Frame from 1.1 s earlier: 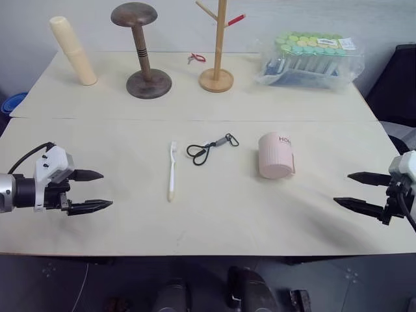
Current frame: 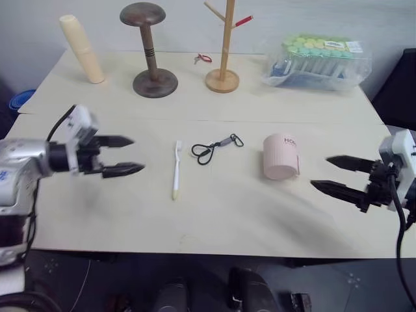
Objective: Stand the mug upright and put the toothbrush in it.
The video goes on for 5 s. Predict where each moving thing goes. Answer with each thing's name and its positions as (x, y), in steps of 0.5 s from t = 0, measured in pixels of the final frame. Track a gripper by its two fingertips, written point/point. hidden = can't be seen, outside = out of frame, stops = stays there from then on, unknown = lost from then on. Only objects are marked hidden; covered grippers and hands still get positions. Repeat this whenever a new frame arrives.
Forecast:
black cord lanyard with clip: (216, 148) (216, 146) (213, 144) (210, 141) (120, 148) (90, 172) (85, 174) (80, 177) (75, 179) (73, 181) (72, 182)
pink mug: (281, 157) (283, 157) (282, 156) (281, 156) (282, 157) (284, 157) (278, 157) (272, 157) (267, 153) (256, 139) (221, 136)
white toothbrush: (177, 170) (178, 170) (177, 170) (176, 170) (177, 170) (179, 169) (175, 170) (171, 172) (167, 173) stops
left gripper: (135, 142)/(146, 166) (175, 133)/(181, 151) (195, 135)/(196, 146) (215, 138)/(212, 141) (129, 143)/(127, 147) (71, 142)/(85, 148) (86, 133)/(105, 146) (145, 143)/(154, 166) (191, 150)/(193, 179) (181, 140)/(186, 166) (155, 132)/(166, 152)
right gripper: (326, 159)/(310, 181) (310, 151)/(292, 177) (310, 146)/(288, 172) (310, 140)/(283, 166) (276, 151)/(261, 182) (279, 143)/(265, 171) (288, 141)/(275, 160) (285, 152)/(279, 164) (282, 156)/(282, 161) (272, 132)/(274, 138) (243, 126)/(240, 134)

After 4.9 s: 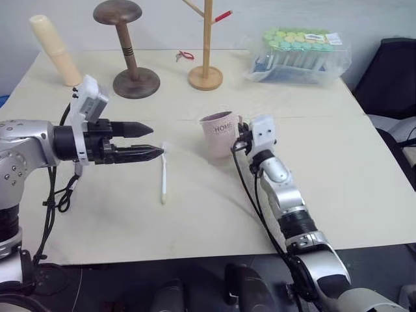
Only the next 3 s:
black cord lanyard with clip: (71, 183) (75, 179) (85, 174) (90, 172) stops
pink mug: (220, 134) (222, 143) (230, 147) (234, 148) stops
white toothbrush: (164, 174) (167, 172) (175, 170) (178, 161) (179, 140) (233, 91) (248, 117)
left gripper: (154, 131)/(164, 151) (160, 138)/(172, 155) (169, 150)/(173, 153) (183, 151)/(184, 155) (184, 132)/(184, 137) (239, 83)/(241, 85) (244, 82)/(262, 91)
right gripper: (239, 123)/(239, 130) (261, 135)/(244, 150) (273, 142)/(259, 173) (277, 137)/(265, 172) (292, 141)/(274, 172) (312, 138)/(288, 161) (320, 135)/(294, 157)

